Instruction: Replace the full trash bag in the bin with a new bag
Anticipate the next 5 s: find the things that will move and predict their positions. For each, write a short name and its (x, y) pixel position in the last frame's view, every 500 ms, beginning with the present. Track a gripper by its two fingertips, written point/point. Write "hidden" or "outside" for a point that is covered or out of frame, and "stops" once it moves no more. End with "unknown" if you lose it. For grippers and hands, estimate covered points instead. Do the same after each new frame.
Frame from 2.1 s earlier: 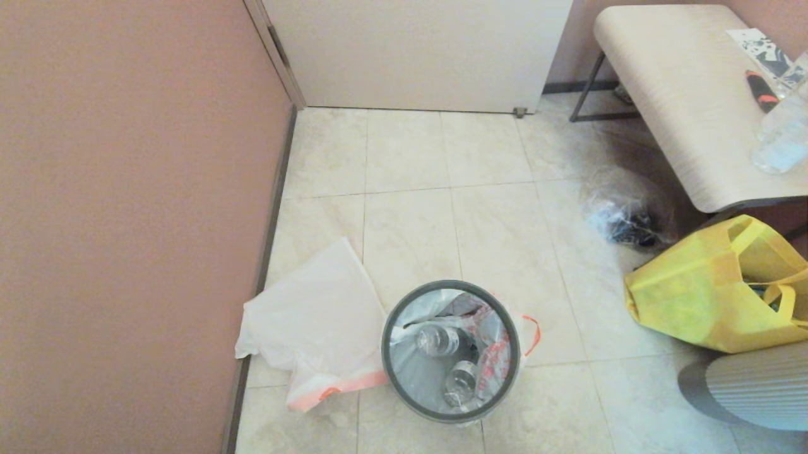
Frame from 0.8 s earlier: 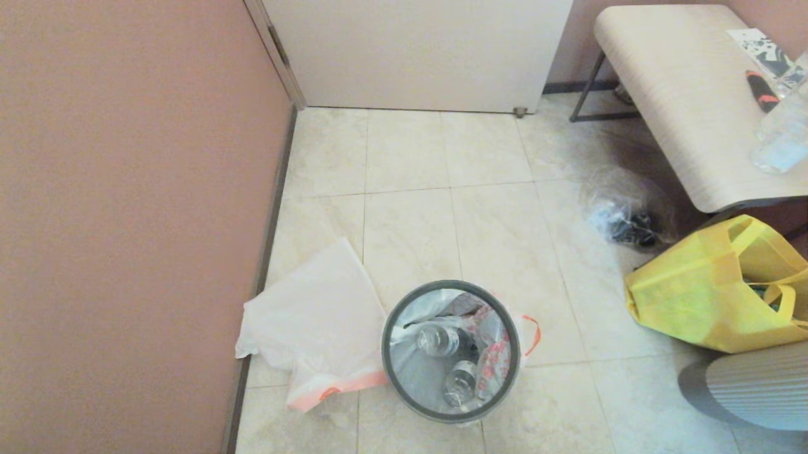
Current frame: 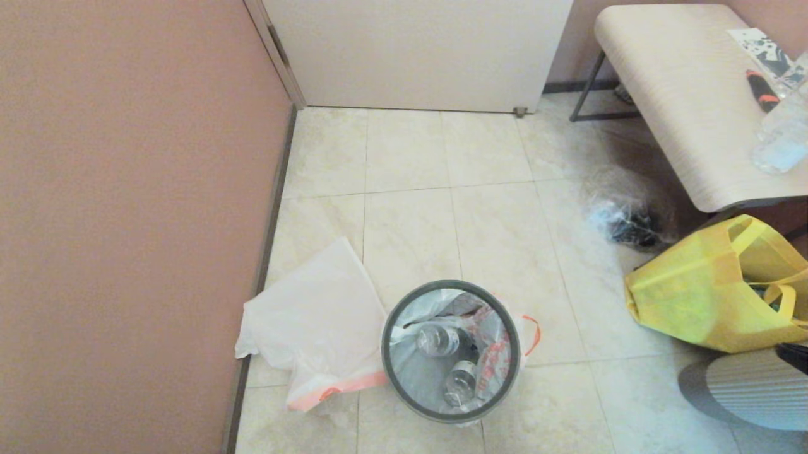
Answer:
gray bin rim ring: (451, 351) (451, 351) (451, 351) (451, 351) (451, 351) (451, 351) (449, 349) (444, 347) (459, 355) (536, 377) (626, 408)
robot's right gripper: (781, 342)/(782, 342) (632, 321)/(633, 321) (572, 321)/(573, 321) (526, 319)/(538, 315) (500, 322)/(535, 310) (502, 325)/(527, 316) (511, 317)/(513, 316) (504, 310)/(506, 309) (517, 311)/(519, 310) (605, 342)/(607, 341) (735, 391)/(738, 391)

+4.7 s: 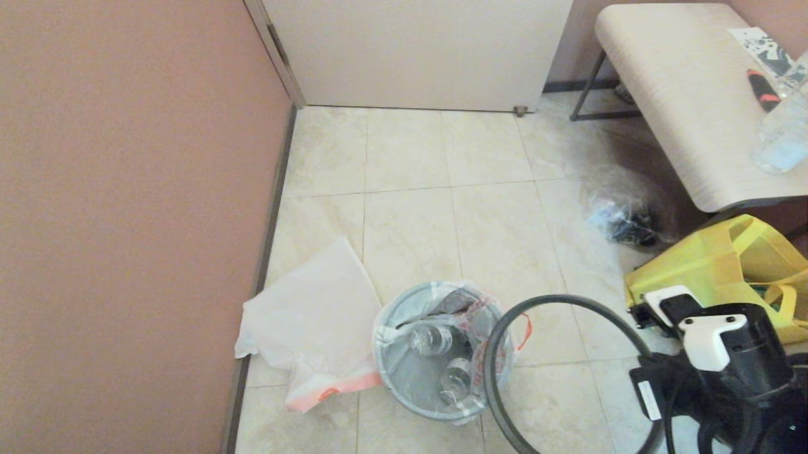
gray bin rim ring: (574, 387) (651, 419) (616, 407) (591, 386) (577, 390) stops
robot's right gripper: (649, 353)/(652, 352) (746, 402)/(750, 402) (684, 388)/(686, 387) (642, 368)/(652, 365) (640, 387)/(678, 375) (624, 378)/(627, 377) (559, 338)/(562, 337) (522, 330)/(551, 321) (524, 325)/(563, 314) (530, 318)/(575, 313) (518, 333)/(564, 338)

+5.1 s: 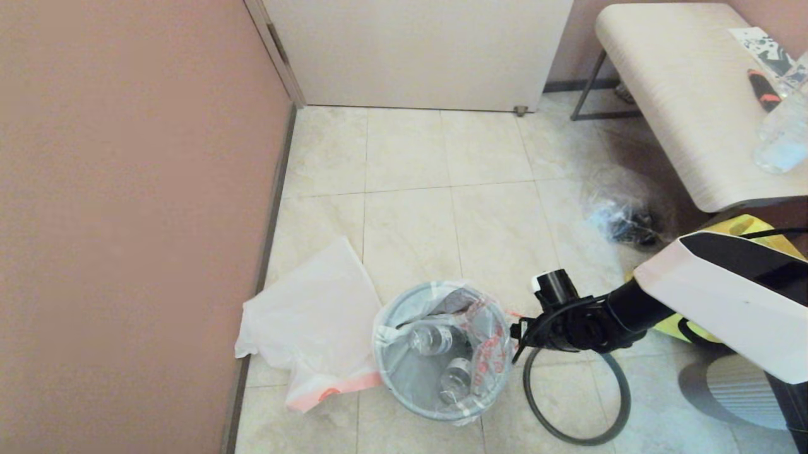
robot's right gripper: (514, 331)/(560, 337) (507, 325)/(552, 338) (523, 334)/(541, 339) (530, 333)/(531, 333) (525, 340)/(526, 340) (516, 334)/(517, 335) (495, 328)/(496, 328) (519, 326)/(520, 326) (543, 330)/(563, 336) (523, 331)/(562, 342) (519, 328)/(564, 340)

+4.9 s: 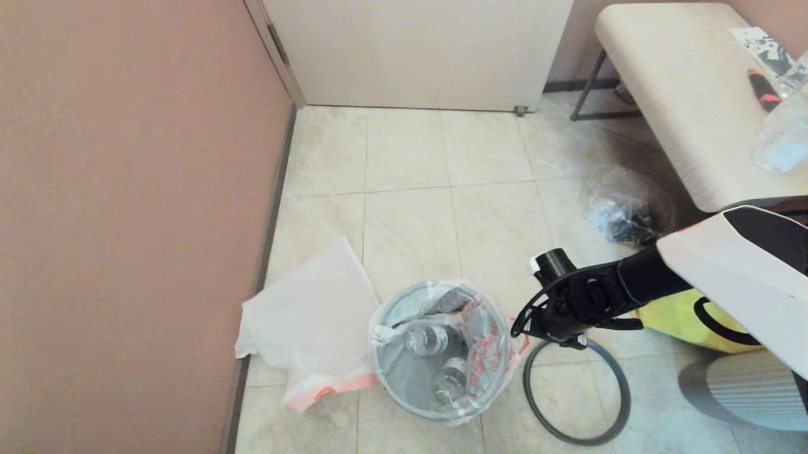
robot's left gripper: outside outside outside outside outside outside (155, 389)/(156, 389) (293, 358)/(311, 369) (352, 326)/(384, 341) (364, 328)/(386, 337) (371, 320)/(376, 322)
robot's right gripper: (520, 327)/(564, 339) (517, 332)/(563, 343) (517, 330)/(543, 336) (533, 339)/(534, 339) (523, 350)/(524, 350) (515, 351)/(516, 351) (515, 349)/(516, 350) (510, 348)/(511, 348) (504, 348)/(505, 349) (504, 346)/(505, 346) (493, 346)/(494, 347)

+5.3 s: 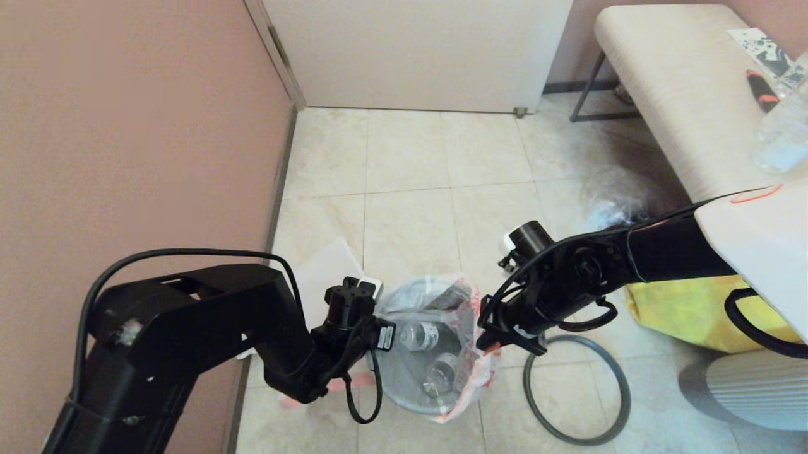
black round trash bin: (433, 349) (434, 351) (436, 352) (440, 352) (440, 350) (435, 346) (427, 341) (428, 329) (440, 315) stops
full trash bag with red print: (432, 348) (428, 346) (425, 344) (422, 338) (423, 334) (423, 328) (419, 321) (426, 311) (448, 295) (475, 260) (530, 177)
robot's left gripper: (372, 322)/(377, 324) (378, 325)/(382, 327) (382, 331)/(387, 332) (382, 330)/(387, 331) (381, 313)/(387, 314) (375, 309)/(395, 315) (370, 307)/(409, 314) (344, 285)/(390, 289) (333, 249)/(339, 249) (326, 234)/(327, 234) (331, 238)/(332, 238)
robot's right gripper: (481, 343)/(482, 343) (470, 331)/(471, 332) (464, 308)/(465, 308) (463, 289)/(464, 290) (463, 292)/(464, 293) (462, 294)/(463, 295) (470, 281)/(471, 282) (467, 262)/(467, 263) (460, 238)/(461, 239) (489, 162)/(490, 163) outside

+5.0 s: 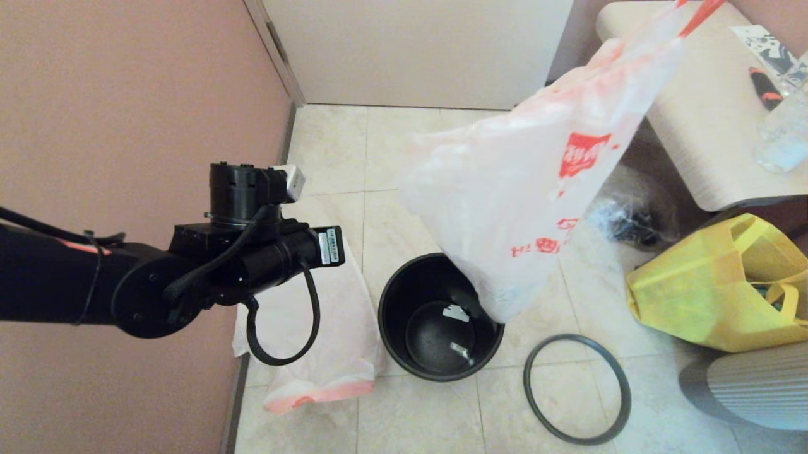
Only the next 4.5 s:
full trash bag with red print: (530, 177) (563, 176) (564, 206) (566, 235) (576, 242) (560, 259) (518, 260) stops
robot's left gripper: (331, 238)/(332, 238) (336, 243)/(337, 243) (347, 256)/(348, 256) (353, 261)/(354, 261) (343, 243)/(344, 243) (335, 226)/(336, 226) (336, 229)/(337, 229) (342, 242)/(343, 242) (328, 229)/(329, 229) (320, 220)/(321, 220)
robot's right gripper: outside outside (661, 101)/(663, 102) (621, 225)/(651, 221) (635, 219)/(690, 228) (621, 171)/(663, 211) (612, 142)/(645, 189) (688, 235)/(692, 237) (764, 297)/(766, 297) outside

